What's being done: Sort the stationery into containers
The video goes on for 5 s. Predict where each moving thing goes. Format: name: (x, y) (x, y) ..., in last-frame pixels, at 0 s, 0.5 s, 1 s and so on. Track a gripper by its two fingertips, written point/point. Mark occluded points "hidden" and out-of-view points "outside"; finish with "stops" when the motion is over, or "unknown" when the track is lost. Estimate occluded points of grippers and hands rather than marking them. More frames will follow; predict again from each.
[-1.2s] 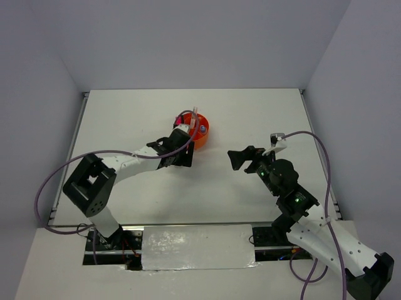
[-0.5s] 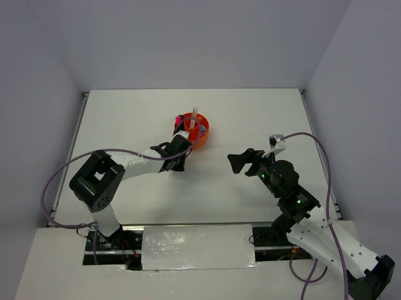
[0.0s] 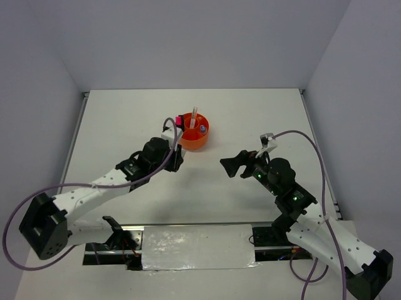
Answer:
small white eraser: (183, 153) (194, 164) (195, 164) (194, 164) (192, 151) (188, 138) hidden hidden hidden (189, 135) (189, 135)
robot's left gripper: (177, 157)/(183, 160) (189, 165)/(194, 171) (191, 166)/(196, 171) (190, 165)/(195, 170) (156, 150)/(179, 155) (123, 160)/(147, 161) (122, 161)/(146, 162) (122, 161)/(146, 163) (123, 161)/(147, 164) (123, 161)/(147, 163) (114, 161)/(139, 159)
robot's right gripper: (221, 159)/(237, 156) (197, 174)/(206, 172) (194, 167)/(202, 166) (193, 163)/(193, 163) (197, 148)/(199, 149) (195, 137)/(195, 139) (193, 135)/(194, 137) (193, 131)/(194, 133) (193, 130)/(194, 136) (193, 128)/(194, 136) (199, 119)/(215, 126)

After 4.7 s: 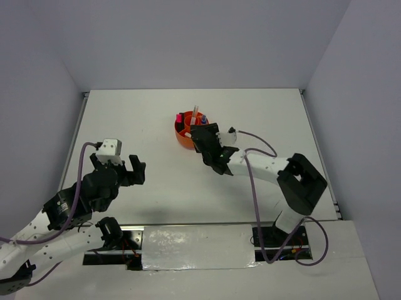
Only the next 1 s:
robot's left gripper: (120, 161)/(144, 163) (112, 156)/(137, 152) (91, 158)/(115, 149)
robot's right gripper: (193, 125)/(196, 135) (215, 129)/(236, 130) (268, 152)/(293, 150)

